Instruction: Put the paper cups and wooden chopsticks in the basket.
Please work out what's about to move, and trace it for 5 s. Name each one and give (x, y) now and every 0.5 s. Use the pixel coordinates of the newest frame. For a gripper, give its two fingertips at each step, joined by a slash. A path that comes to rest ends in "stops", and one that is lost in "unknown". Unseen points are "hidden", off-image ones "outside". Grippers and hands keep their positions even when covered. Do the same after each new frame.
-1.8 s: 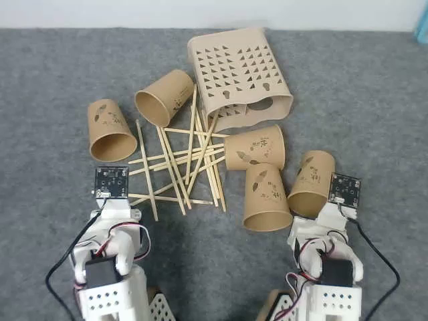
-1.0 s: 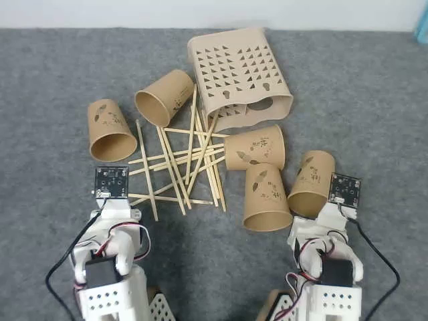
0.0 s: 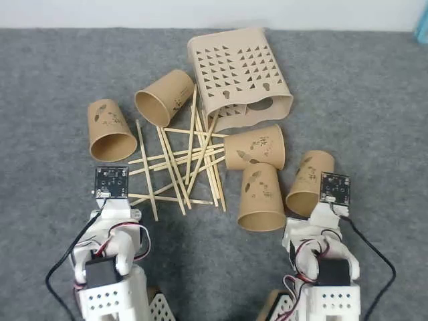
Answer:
beige plastic basket: (239, 79) (239, 79) (239, 79) (239, 79) (239, 79) (239, 79) (239, 79) (244, 74) (258, 74) (255, 76) (248, 76)
wooden chopstick: (202, 157) (202, 157) (202, 157) (202, 157) (202, 157) (202, 157) (202, 157) (213, 159) (222, 176) (234, 181) (239, 180)
left gripper: (118, 191)/(123, 191) (118, 191)/(123, 191) (119, 186)/(124, 186) (113, 171)/(118, 170) (152, 145)/(171, 146) (191, 125)/(218, 127) (202, 119)/(228, 117) (209, 108)/(220, 107) (212, 86)/(218, 86) (205, 67)/(211, 66) (196, 55)/(226, 48)
right gripper: (314, 206)/(319, 207) (313, 206)/(318, 207) (320, 205)/(326, 206) stops

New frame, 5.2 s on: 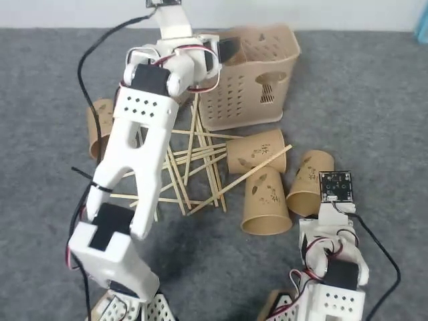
beige plastic basket: (247, 76) (248, 77) (255, 78) (265, 80) (262, 80) stops
brown paper cup: (164, 98) (164, 98) (164, 98) (164, 98) (164, 98) (164, 98) (164, 98) (164, 98) (164, 98) (164, 98) (143, 82)
brown paper cup: (110, 131) (110, 131) (110, 131) (110, 131) (110, 131) (110, 131) (110, 131) (110, 131) (110, 131) (110, 131) (96, 135)
left gripper: (195, 51)/(239, 41) (186, 59)/(231, 52) (198, 68)/(228, 64) (209, 67)/(223, 65) (189, 65)/(205, 60) (144, 66)/(160, 60) (138, 84)/(154, 76) (146, 109)/(163, 101) (156, 117)/(178, 104) (162, 114)/(175, 106) (154, 98)/(161, 94)

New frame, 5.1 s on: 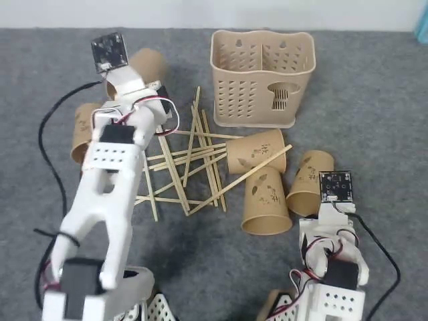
brown paper cup: (138, 78) (128, 74) (195, 28) (234, 28) (273, 28) (284, 59) (286, 63) stops
left gripper: (152, 94)/(158, 91) (145, 82)/(152, 80) (211, 39)/(217, 39) (251, 40)/(257, 41) (291, 41)/(298, 43) (286, 51)/(330, 53) (233, 28)/(281, 27) (93, 8)/(140, 5) (47, 71)/(89, 65) (72, 132)/(106, 124) (84, 147)/(112, 138)

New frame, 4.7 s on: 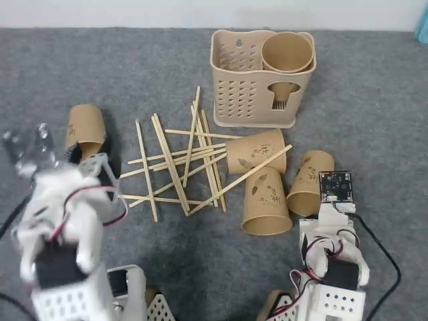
brown paper cup: (87, 137) (89, 136) (89, 136) (89, 136) (80, 130) (66, 114) (81, 79) (134, 42) (196, 36) (258, 30) (276, 42)
left gripper: (78, 143)/(109, 135) (89, 149)/(114, 140) (94, 150)/(122, 137) (95, 145)/(125, 129) (91, 129)/(111, 118) (87, 114)/(93, 110) (104, 83)/(110, 81) (156, 51)/(163, 50) (214, 50)/(220, 51) (272, 49)/(278, 52) (284, 50)/(315, 65)

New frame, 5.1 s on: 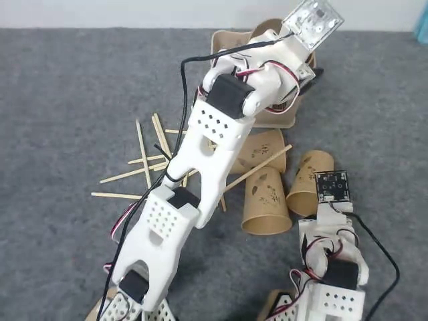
brown paper cup: (278, 47) (276, 45) (270, 31) (266, 26) (269, 37) (277, 44) (278, 45) (278, 45) (278, 45) (279, 46) (282, 50)
left gripper: (284, 51)/(323, 70) (279, 47)/(314, 61) (277, 44)/(295, 53) (273, 47)/(283, 56) (272, 54)/(292, 71) (274, 41)/(307, 62) (259, 28)/(287, 40) (247, 54)/(259, 58) (249, 95)/(258, 98) (240, 112)/(253, 112) (205, 94)/(227, 91)

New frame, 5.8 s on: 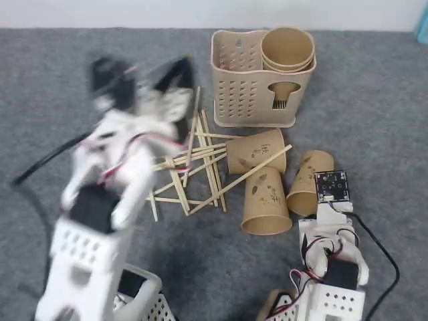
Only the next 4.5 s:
brown paper cup: (310, 184) (312, 184) (314, 184) (315, 185) (317, 181) (321, 182) (334, 163) (331, 109) (317, 45) (291, 28)
left gripper: (148, 67)/(187, 57) (130, 112)/(155, 105) (112, 157)/(124, 153) (105, 175)/(111, 173) stops
right gripper: (322, 204)/(327, 205) (323, 202)/(335, 194) (324, 200)/(343, 183) (326, 198)/(342, 186) (330, 188)/(336, 184) (337, 183)/(343, 180) (351, 165)/(357, 163) (349, 115)/(355, 113) (334, 56)/(341, 55) (310, 40)/(316, 39)

